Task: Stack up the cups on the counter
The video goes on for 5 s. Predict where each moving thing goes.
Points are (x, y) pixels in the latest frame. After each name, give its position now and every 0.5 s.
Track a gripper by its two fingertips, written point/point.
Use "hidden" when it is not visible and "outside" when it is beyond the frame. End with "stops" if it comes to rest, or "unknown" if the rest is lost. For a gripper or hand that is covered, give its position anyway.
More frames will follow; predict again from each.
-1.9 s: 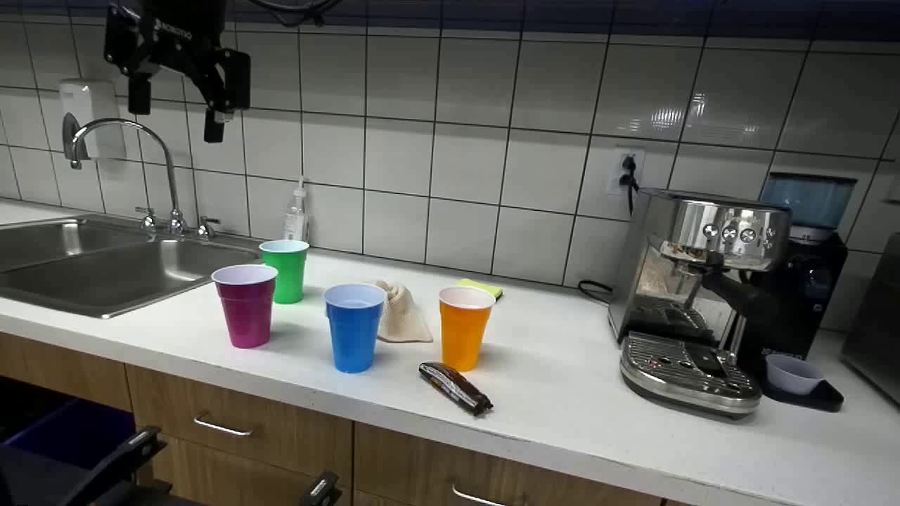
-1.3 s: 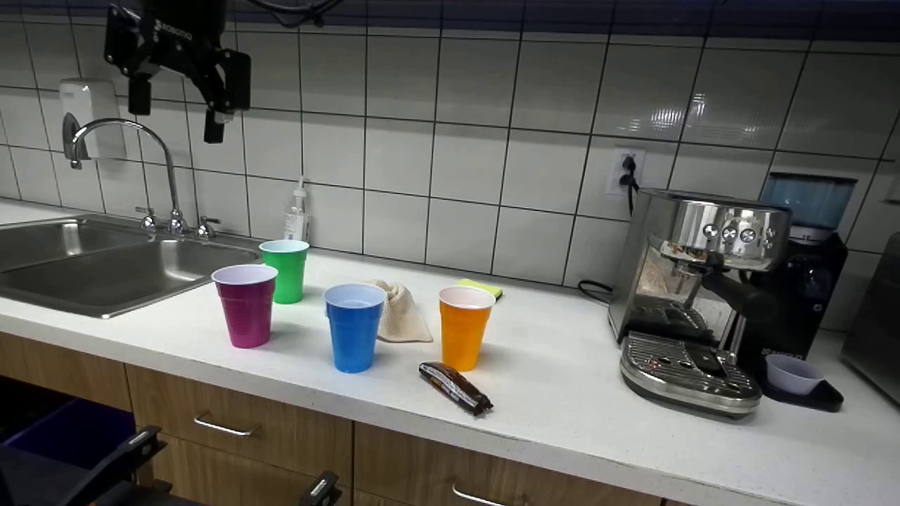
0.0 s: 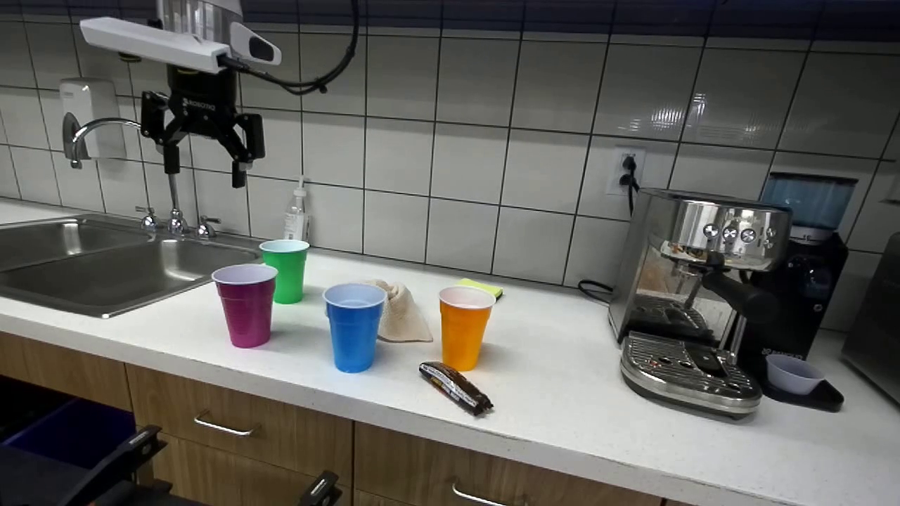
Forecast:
green plastic cup: (284, 271) (284, 271) (284, 271) (284, 271) (284, 271) (284, 271) (283, 269) (283, 267) (283, 260) (280, 244) (271, 227)
gripper: (238, 186)/(176, 175) (263, 200)/(208, 196) (280, 211)/(230, 210) (289, 231)/(243, 229) (289, 244)/(246, 242) (282, 250)/(239, 247) (273, 253)/(242, 251) (261, 252)/(256, 252) (269, 243)/(267, 243) (268, 221)/(266, 221) (258, 200)/(255, 200)

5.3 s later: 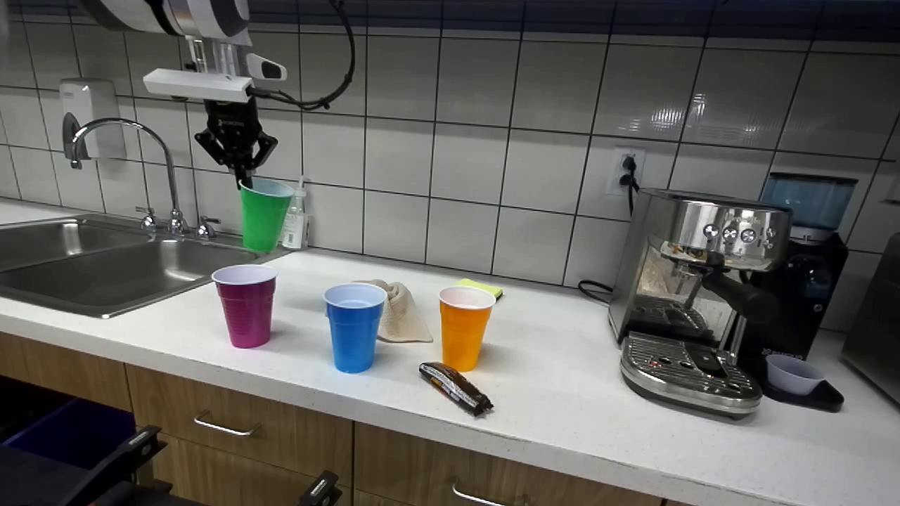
green plastic cup: (264, 215) (253, 211) (245, 212) (244, 221) (243, 229) (243, 240) (243, 245) (248, 277) (249, 298) stops
gripper: (248, 189)/(245, 189) (234, 182)/(232, 182) (224, 182)/(221, 182) (215, 189)/(212, 189) (222, 198)/(218, 199) (221, 210)/(217, 210) (221, 215)/(218, 215) (225, 218)/(219, 218) (243, 215)/(205, 216) (269, 212)/(213, 211) (278, 222)/(223, 218)

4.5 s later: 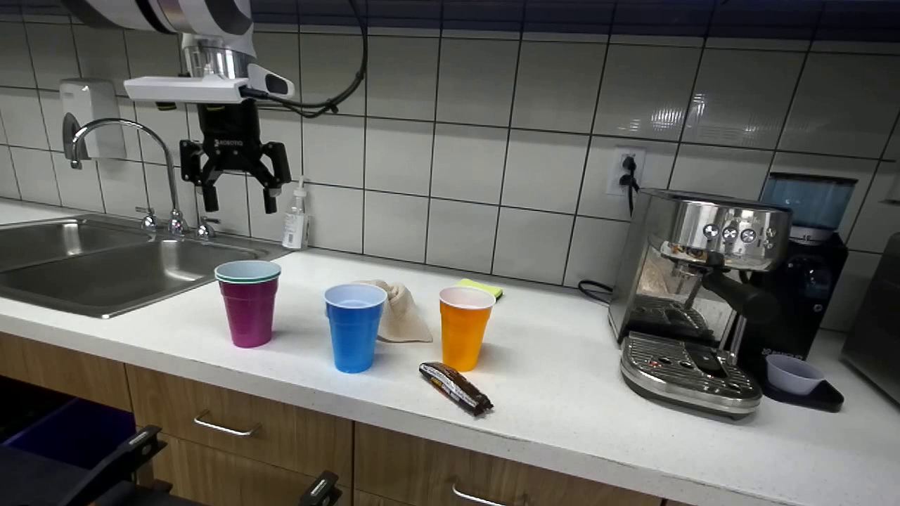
gripper: (270, 212)/(214, 211) (278, 222)/(224, 218) (295, 231)/(242, 226) (319, 239)/(269, 232) (352, 243)/(302, 235) (375, 251)/(323, 243) (375, 262)/(322, 253) (369, 277)/(314, 268) (365, 293)/(309, 284) (359, 301)/(302, 293) (347, 308)/(312, 303)

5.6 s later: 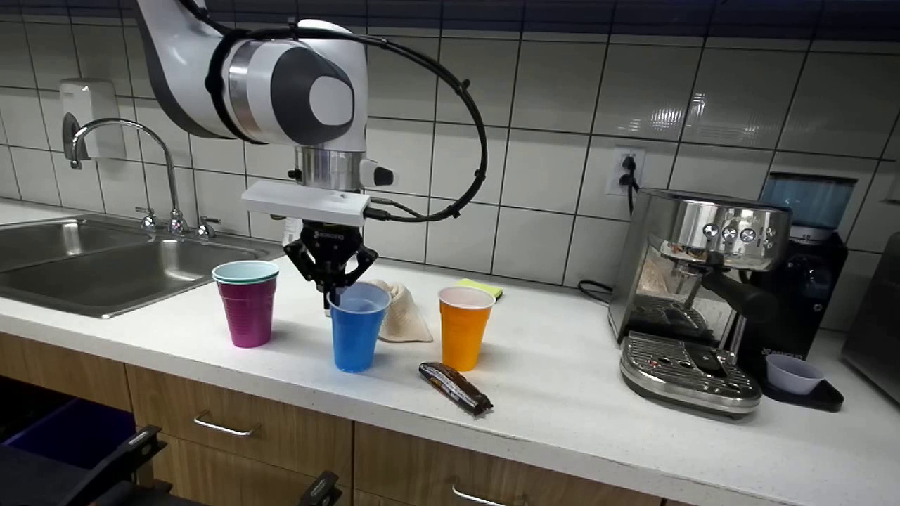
blue plastic cup: (356, 325) (353, 294) (351, 263) (348, 233) (324, 207) (291, 192) (268, 193) (257, 201) (248, 213) (244, 222) (243, 231)
gripper: (333, 308)/(330, 307) (337, 295)/(335, 295) (333, 258)/(330, 258) (324, 220)/(322, 221) (301, 193)/(299, 193) (265, 176)/(262, 177) (239, 177)/(237, 177) (233, 183)/(230, 183) (221, 195)/(218, 195) (217, 204)/(214, 204) (217, 210)/(214, 210)

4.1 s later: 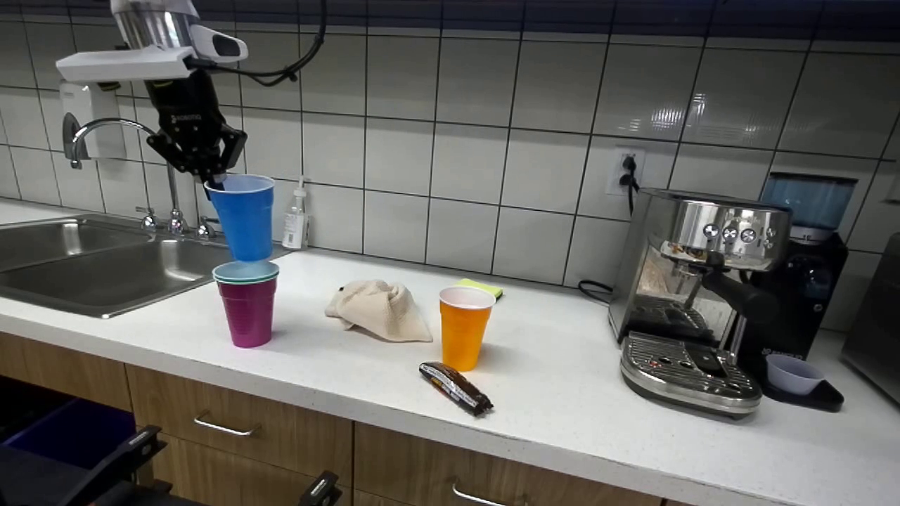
blue plastic cup: (245, 216) (244, 225) (242, 233) (243, 255) (245, 286) (247, 296) stops
gripper: (219, 198)/(217, 198) (217, 206)/(214, 206) (217, 212)/(215, 213) (218, 224)/(215, 224) (219, 232)/(212, 233) (238, 227)/(199, 228) (264, 223)/(210, 223) (296, 232)/(244, 230) (342, 244)/(290, 240) (392, 255)/(339, 249) (428, 268)/(373, 259)

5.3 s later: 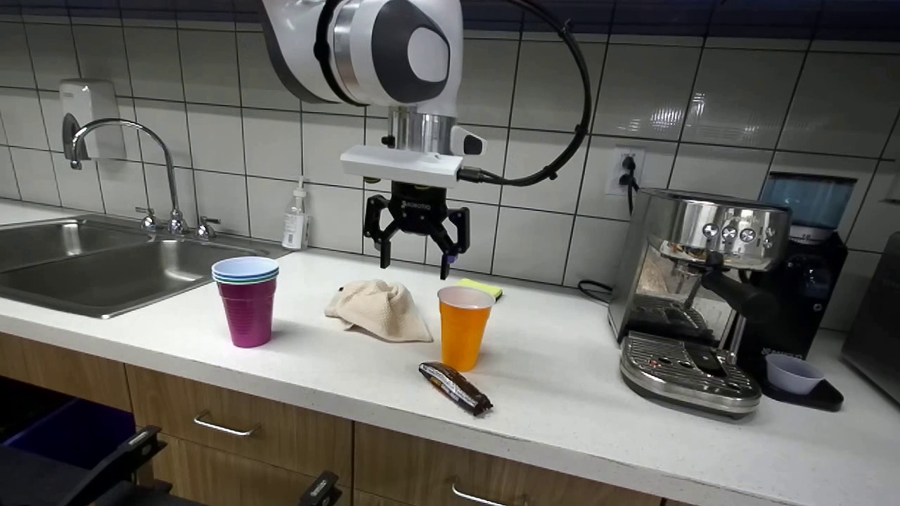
orange plastic cup: (464, 326) (464, 326) (464, 326) (463, 323) (459, 313) (456, 304) (435, 281) (399, 245) (365, 213) (332, 198) (287, 187)
gripper: (442, 277)/(387, 269) (453, 284)/(399, 277) (454, 297)/(403, 291) (452, 312)/(413, 307) (440, 314)/(432, 313) (438, 302)/(435, 302) (422, 265)/(420, 265) (380, 226)/(378, 226) (344, 198)/(341, 198) (311, 182)/(309, 182) (265, 170)/(262, 170)

